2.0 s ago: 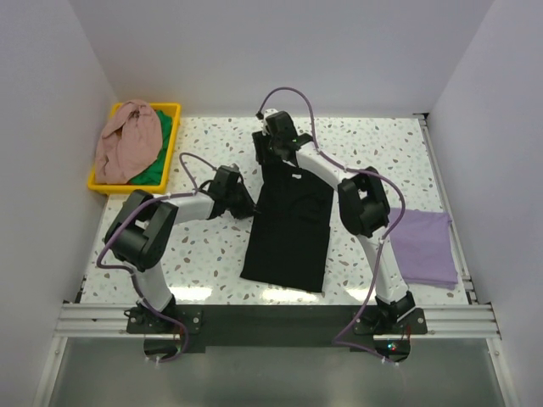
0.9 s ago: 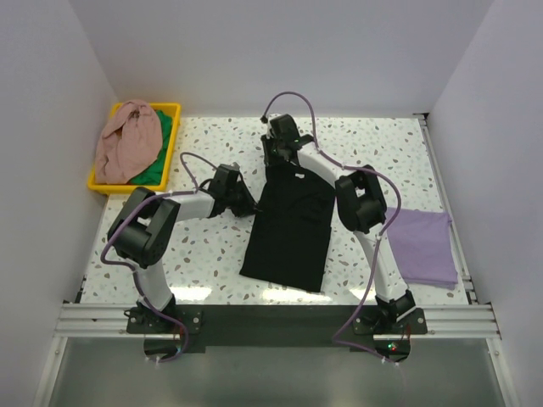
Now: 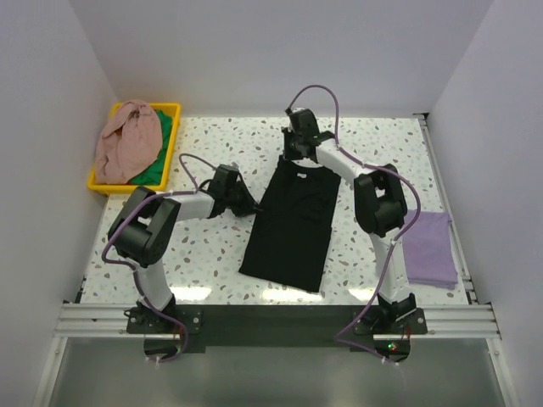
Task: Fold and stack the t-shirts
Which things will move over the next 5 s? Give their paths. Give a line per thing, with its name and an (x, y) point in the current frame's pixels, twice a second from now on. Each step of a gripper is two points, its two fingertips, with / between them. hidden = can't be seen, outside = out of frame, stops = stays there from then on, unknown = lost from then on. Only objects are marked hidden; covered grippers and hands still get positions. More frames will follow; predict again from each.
black t-shirt: (291, 226) (291, 226) (291, 226) (291, 226) (291, 226) (291, 226) (291, 226) (291, 226) (291, 226) (290, 216) (291, 208)
robot's left gripper: (261, 209)/(261, 209) (261, 208)/(261, 208) (262, 205)/(262, 205) (261, 205)/(261, 205) (260, 205)/(260, 205) (260, 205)/(260, 205) (259, 205)/(259, 205) (259, 205)/(259, 205) (259, 204)/(261, 203) (258, 199)/(261, 196) (249, 195)/(252, 192)
robot's right gripper: (285, 155)/(286, 155) (284, 163)/(293, 163) (293, 151)/(312, 152) (298, 169)/(311, 169) (297, 175)/(303, 175) (300, 177)/(300, 177) (305, 177)/(305, 177) (313, 186)/(313, 186) (311, 193)/(312, 193) (301, 181)/(303, 181) (287, 164)/(294, 165)

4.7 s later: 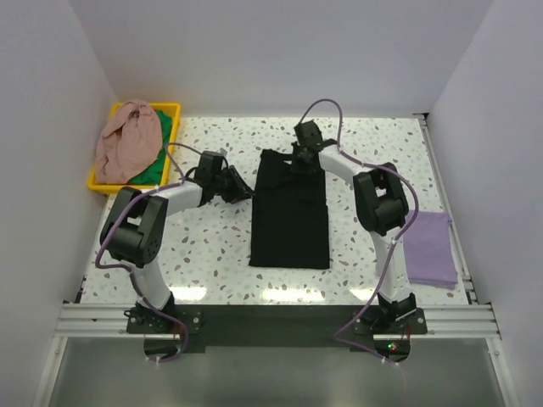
black t-shirt: (290, 212) (291, 205) (292, 202) (292, 202) (292, 202) (292, 202) (292, 202) (292, 202) (291, 204) (289, 214) (292, 226)
robot's left gripper: (251, 196)/(254, 193) (249, 196)/(253, 192) (249, 196)/(254, 193) (246, 208)/(250, 205) (241, 228)/(250, 222) (247, 247)/(256, 244) (250, 251)/(257, 248) (253, 252)/(259, 250) (257, 253)/(257, 253) (249, 266)/(249, 266) (246, 265)/(246, 265)
robot's right gripper: (294, 172)/(297, 172) (284, 160)/(298, 162) (295, 142)/(302, 143) (293, 176)/(296, 177) (299, 170)/(311, 173) (322, 229)/(334, 233) (325, 246)/(336, 251) (322, 249)/(330, 253) (326, 253)/(326, 254) (328, 262)/(328, 262) (336, 273)/(336, 273)

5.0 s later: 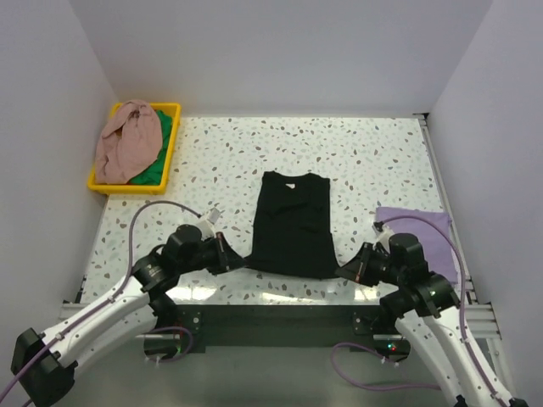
black t-shirt: (293, 226) (294, 215) (293, 200) (293, 195) (294, 196) (292, 193) (290, 190) (291, 192) (293, 197) stops
robot's left gripper: (247, 263)/(247, 263) (257, 215)/(257, 215) (258, 172)/(258, 172) (252, 162)/(262, 155) (269, 168)/(269, 168) (259, 198)/(259, 198) (259, 198)/(259, 198) (263, 161)/(263, 161) (254, 167)/(254, 167) (257, 159)/(259, 158) (294, 203)/(295, 203)
robot's right gripper: (337, 272)/(337, 272) (340, 234)/(340, 235) (334, 183)/(335, 183) (333, 168)/(348, 176) (303, 170)/(315, 173) (278, 166)/(284, 170) (287, 157)/(291, 163) (285, 173)/(290, 180) (289, 195)/(293, 201) (312, 176)/(324, 184) (320, 190)/(337, 198)

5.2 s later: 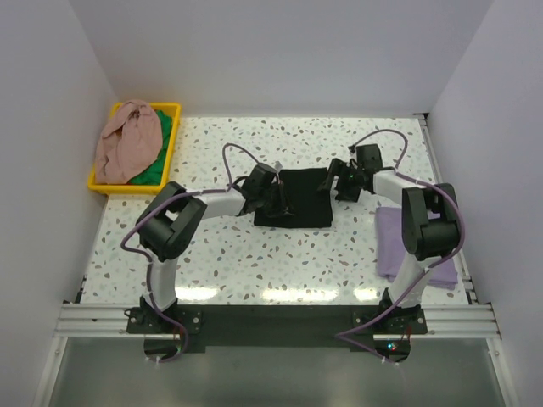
black t-shirt: (294, 198) (294, 198) (302, 198) (329, 196) (363, 194) (401, 200) (414, 202) (418, 205) (421, 211) (422, 237) (422, 237)
robot's left gripper: (294, 214)/(294, 213) (294, 213)/(294, 213) (294, 204)/(295, 204) (287, 184)/(288, 184) (287, 188)/(288, 188) (288, 189)/(289, 189) (288, 190)/(289, 190) (288, 191)/(289, 191) (289, 194)/(291, 194) (290, 200)/(291, 200) (284, 198)/(287, 198)
robot's right gripper: (318, 190)/(335, 198) (318, 194)/(327, 197) (326, 196)/(326, 197) (361, 199)/(361, 200) (403, 186)/(403, 186) (440, 198)/(440, 198) (448, 191)/(448, 191) (453, 188)/(453, 188) (448, 204)/(448, 204) (431, 213)/(453, 239) (390, 208)/(415, 230)

